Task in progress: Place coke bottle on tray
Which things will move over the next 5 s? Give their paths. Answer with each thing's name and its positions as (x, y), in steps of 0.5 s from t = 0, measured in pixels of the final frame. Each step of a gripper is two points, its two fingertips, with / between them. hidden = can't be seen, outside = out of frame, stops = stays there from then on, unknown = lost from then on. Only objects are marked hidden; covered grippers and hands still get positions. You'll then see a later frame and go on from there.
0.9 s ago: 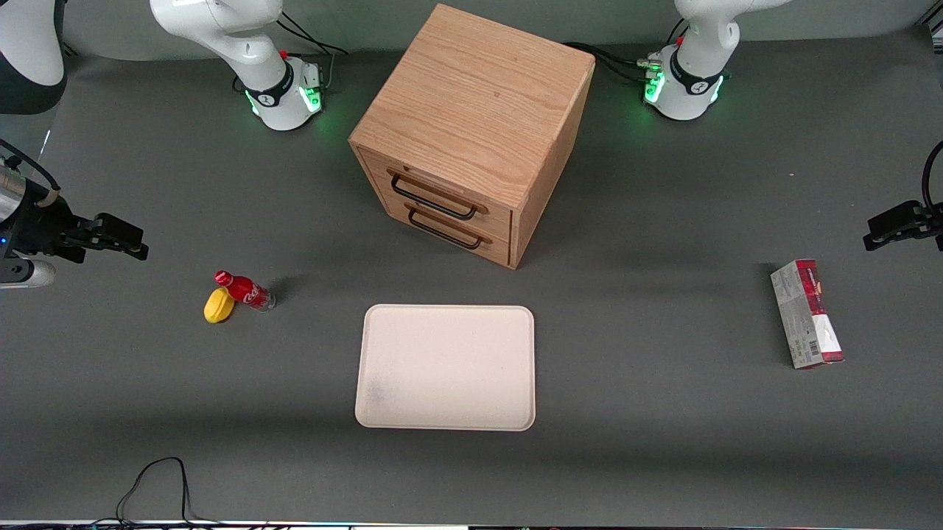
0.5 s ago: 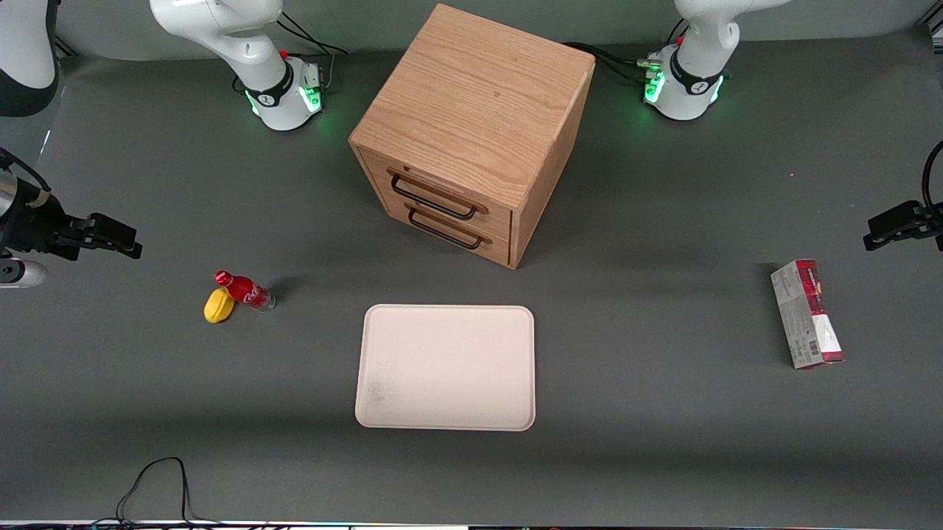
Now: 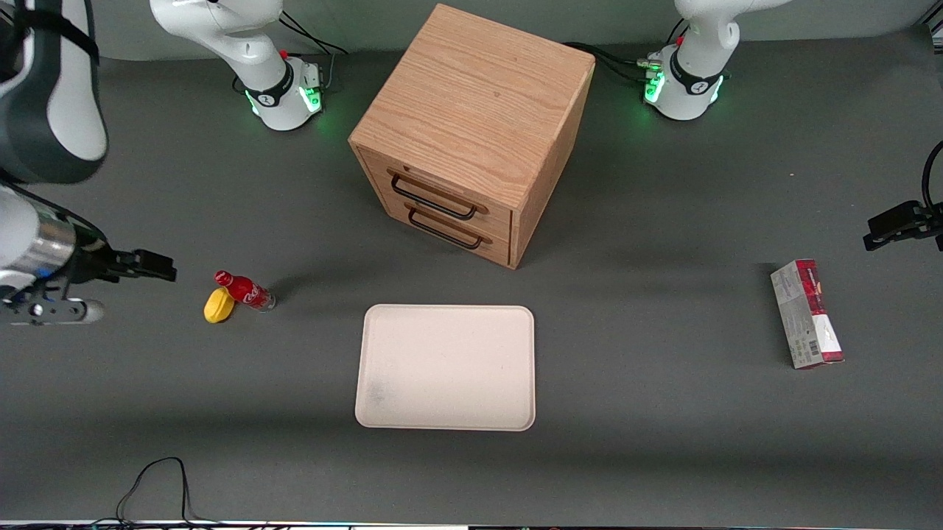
red coke bottle: (246, 292) (246, 292) (246, 292) (246, 292) (246, 292) (244, 296) (243, 299) (246, 304) (305, 329) (347, 368) (374, 388)
gripper: (123, 278)/(174, 277) (153, 290)/(200, 290) (160, 290)/(207, 289) (197, 293)/(240, 291) (211, 283)/(252, 281) (222, 282)/(244, 281) (218, 287)/(232, 287) (204, 286)/(221, 286) (283, 318)/(301, 320) (333, 360)/(349, 362) (352, 376)/(367, 378)

